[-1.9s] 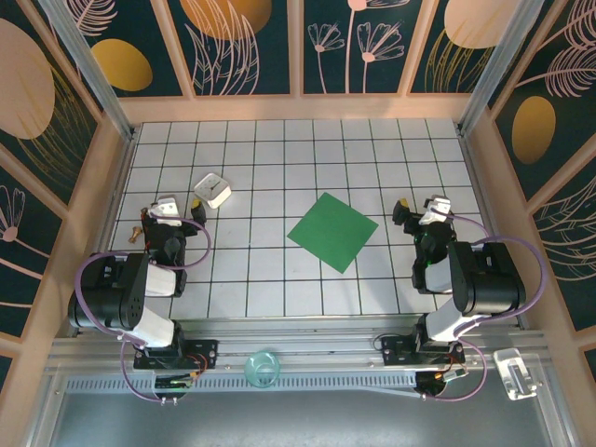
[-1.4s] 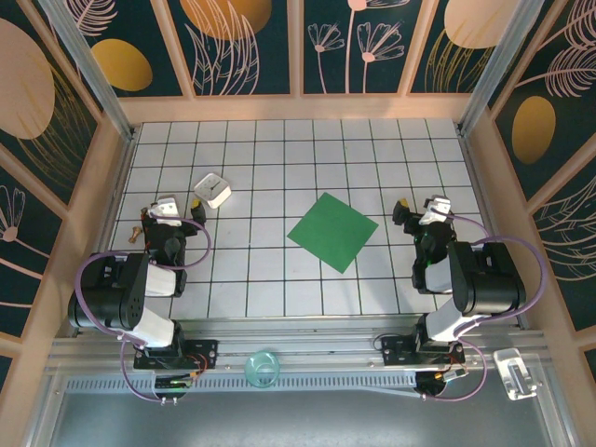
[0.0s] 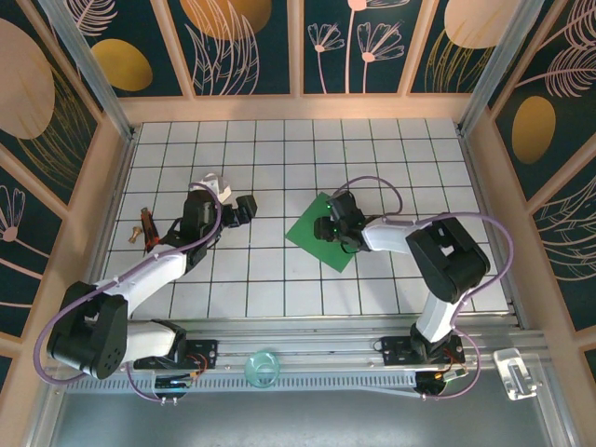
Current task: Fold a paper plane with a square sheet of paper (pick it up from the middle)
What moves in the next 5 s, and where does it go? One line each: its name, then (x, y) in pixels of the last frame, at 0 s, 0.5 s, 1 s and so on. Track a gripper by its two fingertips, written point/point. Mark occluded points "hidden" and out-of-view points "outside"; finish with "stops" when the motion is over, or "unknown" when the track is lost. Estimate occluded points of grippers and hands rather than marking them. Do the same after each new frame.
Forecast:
green square sheet of paper: (331, 232) (296, 226) (296, 226) (296, 226) (296, 226) (296, 226) (297, 226) (304, 229) (314, 234) (307, 245) (308, 245)
robot's left gripper: (221, 204)/(250, 199) (221, 211)/(249, 205) (274, 218)/(304, 223) (281, 216)/(310, 225) (281, 219)/(309, 230) (282, 220)/(308, 230) (286, 221)/(306, 229) (312, 223)/(320, 223) (308, 235)/(312, 232) (299, 245)/(304, 241) (298, 244)/(309, 240)
robot's right gripper: (319, 229)/(332, 229) (284, 220)/(297, 223) (354, 189)/(382, 198) (366, 206)/(392, 216) (365, 206)/(391, 215) (365, 205)/(391, 215) (366, 205)/(392, 215) (368, 203)/(394, 213) (342, 207)/(362, 209) (318, 227)/(329, 229) (314, 228)/(322, 230)

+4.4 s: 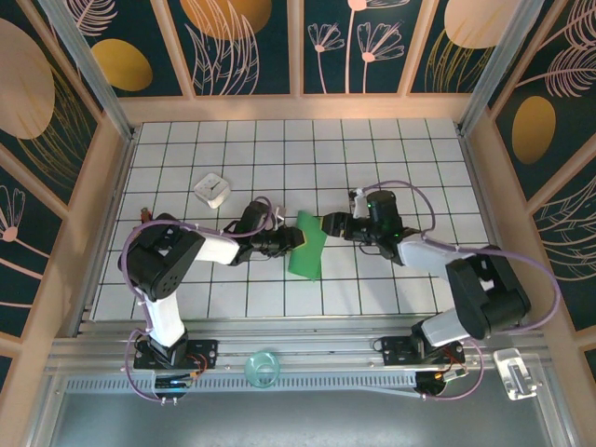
robot's left gripper: (300, 244)/(305, 240) (298, 245)/(306, 241) (293, 242)/(309, 239) (292, 242)/(303, 240) (292, 242)/(302, 240) (292, 242)/(304, 241) (292, 242)/(304, 241) (292, 242)/(304, 241) (291, 242)/(303, 241) (285, 240)/(296, 240) (283, 240)/(295, 239)
robot's right gripper: (322, 223)/(335, 225) (315, 228)/(323, 231) (313, 226)/(320, 228) (310, 222)/(317, 224) (321, 216)/(330, 218) (328, 216)/(337, 218) stops

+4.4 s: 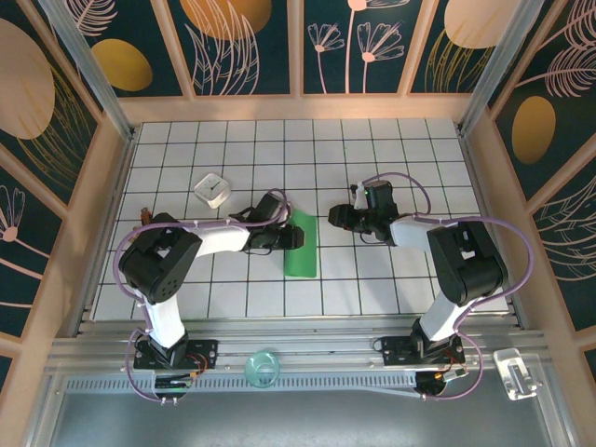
robot's right gripper: (330, 216)/(339, 219) (329, 216)/(339, 219) (329, 218)/(339, 220) (329, 219)/(338, 221) (330, 221)/(332, 222) (329, 223)/(329, 223) (328, 224)/(328, 224) (311, 234)/(311, 234) (306, 237)/(306, 237) stops

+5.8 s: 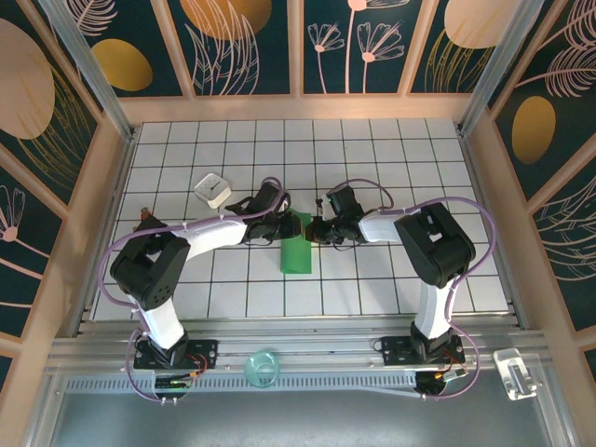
robot's left gripper: (291, 229)/(297, 228) (285, 239)/(291, 238) (283, 231)/(289, 230) (281, 224)/(285, 223) (285, 216)/(290, 215) (282, 216)/(285, 215) (274, 217)/(281, 215) (288, 247)/(292, 246) (281, 250)/(287, 248) (283, 265)/(286, 263) (281, 263)/(285, 262)

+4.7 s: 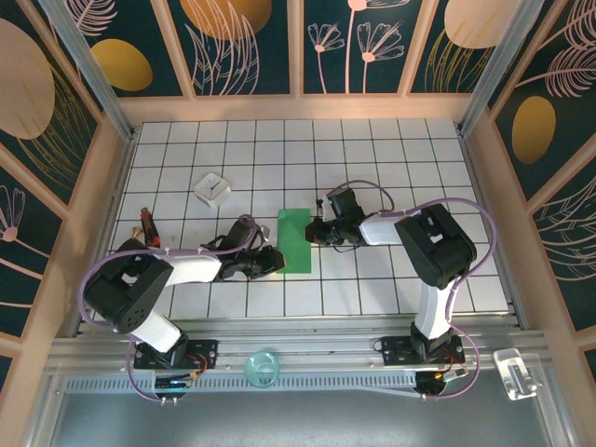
robot's left gripper: (280, 266)/(284, 264) (275, 266)/(278, 265) (286, 245)/(288, 244) (271, 245)/(273, 244) (285, 246)/(287, 245) (280, 252)/(282, 251) stops
robot's right gripper: (307, 237)/(307, 237) (307, 237)/(307, 237) (307, 237)/(307, 237) (307, 237)/(307, 237) (307, 237)/(307, 237) (307, 237)/(307, 237) (308, 238)/(308, 238) (301, 220)/(301, 220) (278, 237)/(278, 237) (278, 235)/(278, 235) (280, 229)/(280, 229)

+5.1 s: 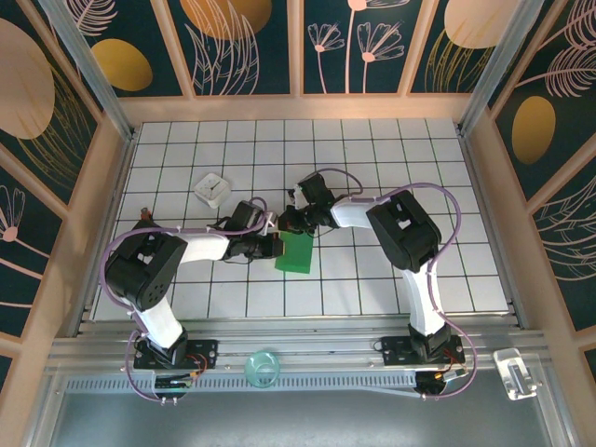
green square sheet of paper: (296, 240) (297, 239) (297, 237) (297, 237) (297, 238) (307, 252) stops
robot's left gripper: (281, 252)/(281, 252) (281, 252)/(282, 252) (282, 251)/(282, 251) (282, 251)/(283, 251) (282, 250)/(283, 250) (291, 260)/(291, 260) (291, 261)/(292, 261) (289, 256)/(295, 256) (293, 251)/(293, 251) (292, 255)/(292, 255) (289, 266)/(289, 266)
robot's right gripper: (280, 228)/(280, 228) (283, 217)/(283, 217) (283, 212)/(283, 212) (283, 206)/(283, 206) (301, 185)/(301, 185) (321, 199)/(321, 199) (298, 229)/(298, 229) (296, 236)/(296, 236) stops

